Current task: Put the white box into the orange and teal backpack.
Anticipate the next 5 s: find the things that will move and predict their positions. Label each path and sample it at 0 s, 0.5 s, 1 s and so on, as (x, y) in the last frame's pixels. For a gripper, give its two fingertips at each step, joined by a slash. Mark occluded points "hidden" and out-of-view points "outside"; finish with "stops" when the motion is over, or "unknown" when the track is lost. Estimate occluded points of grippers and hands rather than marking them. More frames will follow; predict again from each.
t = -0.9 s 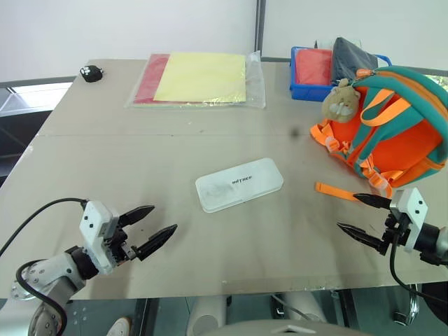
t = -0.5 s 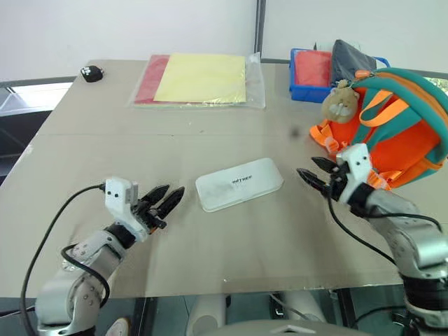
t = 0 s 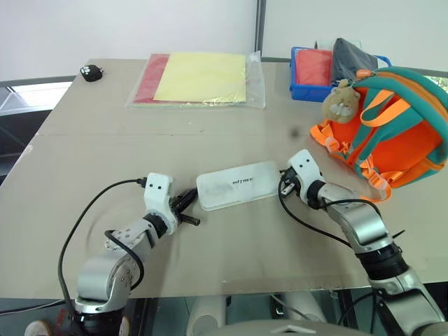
white flat box: (239, 186) (248, 200) (244, 200) (235, 198) (232, 183) (239, 163) (208, 140) (162, 118) (178, 128) (210, 138) (259, 144)
orange and teal backpack: (391, 127) (391, 127) (391, 127) (391, 127) (391, 127) (391, 122) (361, 112) (296, 128) (289, 138) (299, 137) (308, 141)
beige plush keychain: (341, 103) (341, 103) (341, 103) (341, 103) (341, 103) (343, 98) (303, 80) (248, 127) (244, 156) (244, 154) (245, 162)
left gripper: (195, 188)/(198, 190) (199, 192)/(204, 197) (205, 201)/(210, 198) (214, 201)/(218, 198) (221, 188)/(224, 185) (227, 170)/(231, 166) (203, 148)/(205, 144) (162, 133)/(163, 128) (175, 143)/(176, 143) (204, 145)/(206, 154) (252, 147)/(254, 158)
right gripper: (278, 171)/(276, 175) (293, 195)/(290, 199) (289, 190)/(286, 194) (284, 182)/(281, 186) (347, 164)/(326, 172) (378, 120)/(358, 129) (325, 78)/(320, 76) (281, 128)/(277, 125) (279, 149)/(275, 146) (283, 142)/(279, 139) (273, 147)/(269, 144)

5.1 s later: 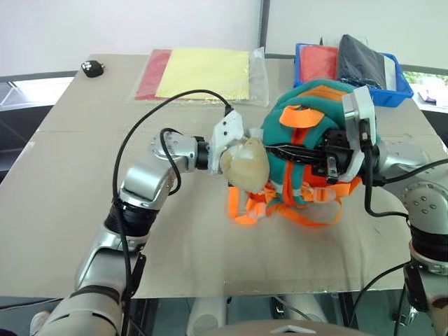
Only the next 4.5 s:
orange and teal backpack: (310, 142) (308, 147) (301, 148) (304, 151) (307, 153) (309, 155) (307, 142) (288, 66) (293, 93) (294, 105)
beige plush keychain: (245, 165) (255, 161) (236, 143) (238, 132) (240, 121) (254, 108) (236, 59) (199, 11) (211, 125) (210, 141)
left gripper: (265, 147)/(266, 158) (279, 146)/(280, 159) (246, 139)/(248, 149) (244, 133)/(247, 133) (243, 127)/(246, 117) (246, 117)/(248, 111) (228, 66)/(228, 57) (186, 15)/(185, 8) (197, 130)/(199, 133) (197, 144)/(200, 146)
right gripper: (270, 150)/(265, 147) (279, 145)/(275, 142) (286, 147)/(282, 144) (290, 154)/(286, 151) (294, 160)/(290, 157) (295, 163)/(292, 160) (305, 133)/(302, 130) (330, 48)/(326, 45) (322, 66)/(318, 67) (301, 107)/(297, 106)

